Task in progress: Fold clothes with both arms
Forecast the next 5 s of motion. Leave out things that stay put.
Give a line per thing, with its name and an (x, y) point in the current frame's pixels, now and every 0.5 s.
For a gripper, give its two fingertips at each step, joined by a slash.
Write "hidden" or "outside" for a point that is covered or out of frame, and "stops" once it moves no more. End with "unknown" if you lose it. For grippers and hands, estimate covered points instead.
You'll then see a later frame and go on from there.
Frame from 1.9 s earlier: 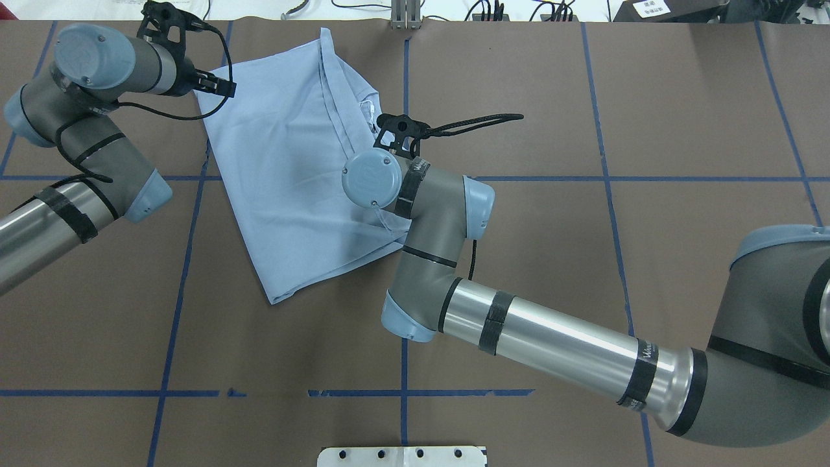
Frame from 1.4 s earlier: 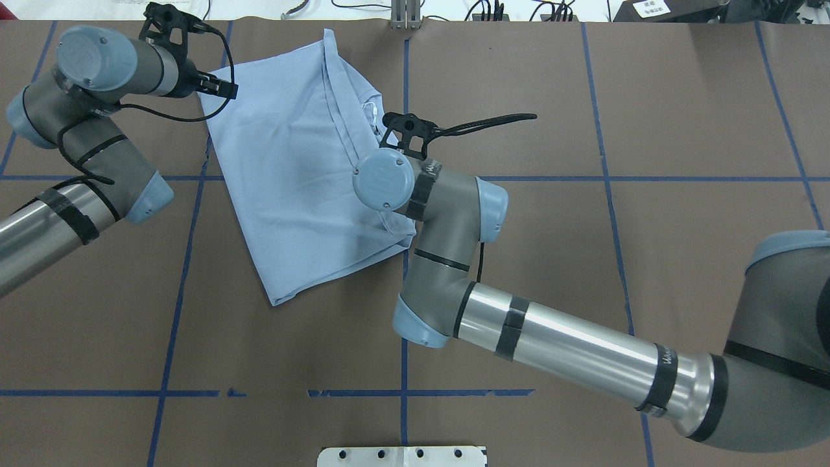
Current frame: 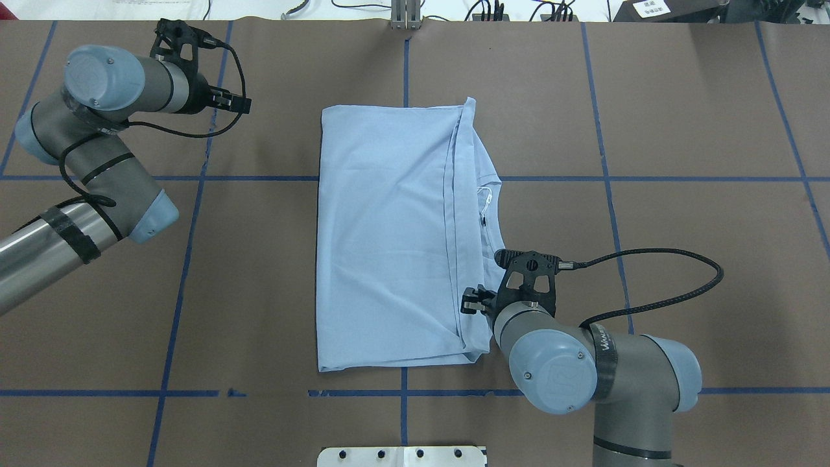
robot's right gripper: (481, 291)/(510, 294) (455, 334)/(505, 330) (462, 339)/(485, 332) (464, 339)/(479, 333) (463, 345)/(474, 340) (467, 340)/(467, 340) (479, 328)/(479, 328) (518, 339)/(518, 339) (520, 356)/(520, 356) (500, 355)/(525, 354) (465, 308)/(515, 299)

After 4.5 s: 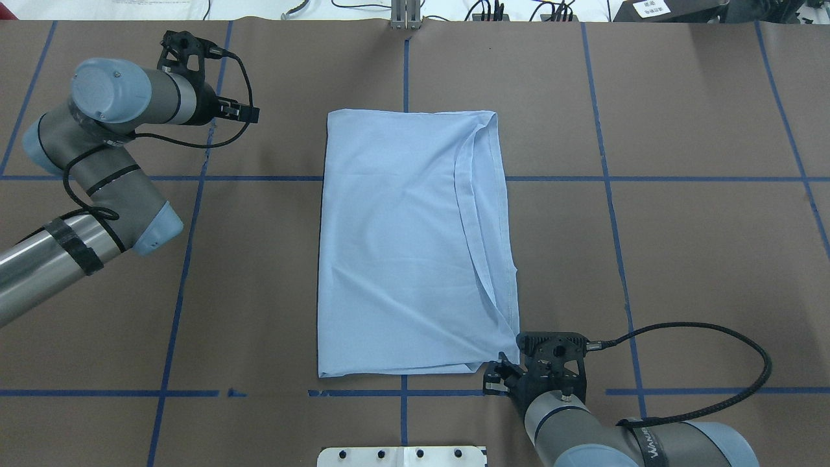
robot's right gripper: (500, 355)/(525, 354) (465, 308)/(515, 299) (470, 297)/(519, 286) (484, 300)/(532, 288) (496, 299)/(544, 288) (521, 296)/(571, 284) (510, 291)/(561, 279) (475, 286)/(524, 275) (478, 284)/(504, 278) (485, 282)/(493, 280) (488, 281)/(489, 281)

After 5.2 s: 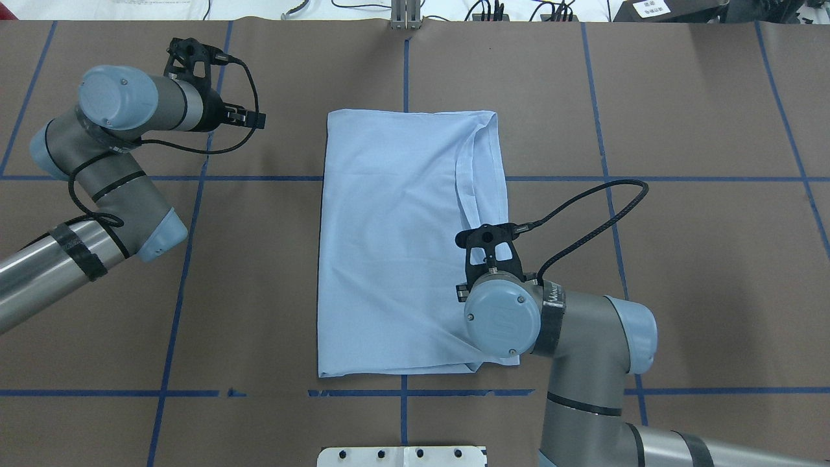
robot's left gripper: (220, 109)/(261, 120) (219, 111)/(260, 121) (220, 111)/(261, 121) (222, 158)/(263, 163) (235, 262)/(276, 261) (280, 339)/(314, 326) (312, 362)/(343, 348) (323, 364)/(354, 351) (320, 372)/(353, 360) (321, 374)/(355, 362) (327, 360)/(359, 347)
robot's right gripper: (496, 280)/(496, 280) (519, 291)/(520, 291) (490, 289)/(527, 288) (469, 284)/(525, 295) (489, 293)/(536, 313) (498, 289)/(540, 316) (498, 289)/(540, 315) (498, 291)/(540, 317) stops

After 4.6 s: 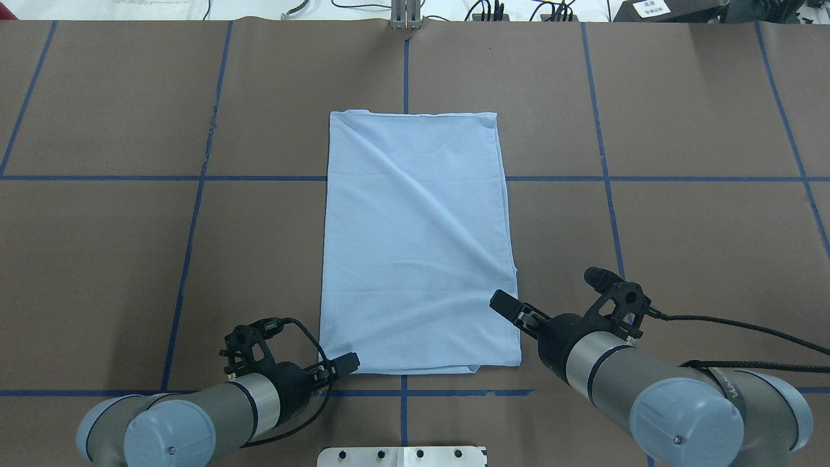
robot's left gripper: (325, 371)/(358, 358) (324, 358)/(356, 344) (314, 362)/(348, 349) (313, 367)/(346, 354) (322, 365)/(355, 352) (322, 365)/(354, 352) (327, 363)/(351, 354) (339, 359)/(342, 358) stops
robot's right gripper: (496, 295)/(538, 321) (496, 295)/(538, 321) (497, 295)/(539, 321) (497, 296)/(539, 321) (497, 296)/(539, 321) (497, 296)/(539, 321) (497, 296)/(539, 321) (490, 307)/(528, 335) (471, 334)/(500, 363) (463, 345)/(489, 374) (463, 341)/(488, 369)

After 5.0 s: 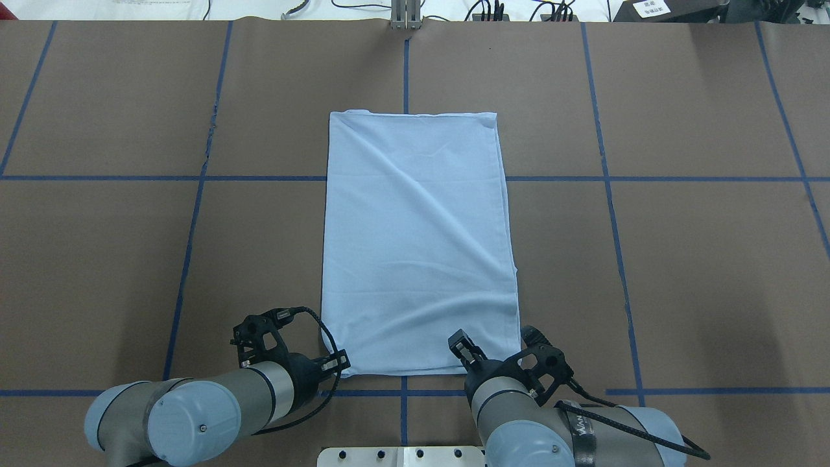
light blue shirt: (416, 245) (416, 245) (416, 245) (416, 245) (416, 245) (416, 245) (416, 247) (411, 277) (403, 311) (401, 295) (399, 280)
robot's left gripper: (341, 360)/(343, 359) (341, 361)/(343, 361) (341, 361)/(344, 360) (341, 361)/(343, 360) (341, 361)/(343, 360) (342, 361)/(344, 360) (343, 359)/(345, 359) (332, 364)/(334, 363) (304, 383)/(307, 382) (319, 333)/(321, 332) (318, 262)/(320, 261)
robot's right gripper: (463, 340)/(488, 369) (461, 336)/(486, 365) (456, 340)/(482, 369) (458, 344)/(483, 372) (459, 346)/(480, 370) (466, 354)/(470, 359) (465, 349)/(466, 350) (463, 360)/(464, 361) (491, 395)/(492, 397) (481, 339)/(483, 341) (460, 275)/(461, 276)

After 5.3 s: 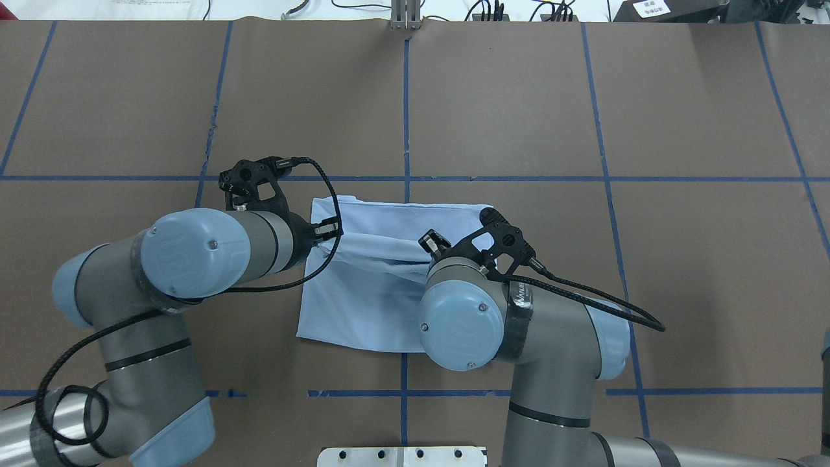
light blue shirt: (397, 276) (392, 267) (390, 262) stops
robot's left gripper: (320, 234)/(323, 233) (327, 204)/(329, 204) (328, 200)/(330, 199) (323, 190)/(333, 189) (295, 172)/(340, 170) (290, 169)/(336, 168) (288, 169)/(335, 168) (287, 171)/(333, 170) (287, 172)/(333, 171) (288, 186)/(333, 186) (298, 205)/(342, 208)
robot's right gripper: (454, 253)/(455, 255) (449, 234)/(450, 235) (448, 219)/(449, 219) (446, 207)/(457, 215) (420, 216)/(464, 236) (420, 241)/(466, 250) (439, 220)/(485, 227) (487, 157)/(532, 163) (476, 152)/(521, 158) (460, 168)/(507, 173) (460, 170)/(508, 175)

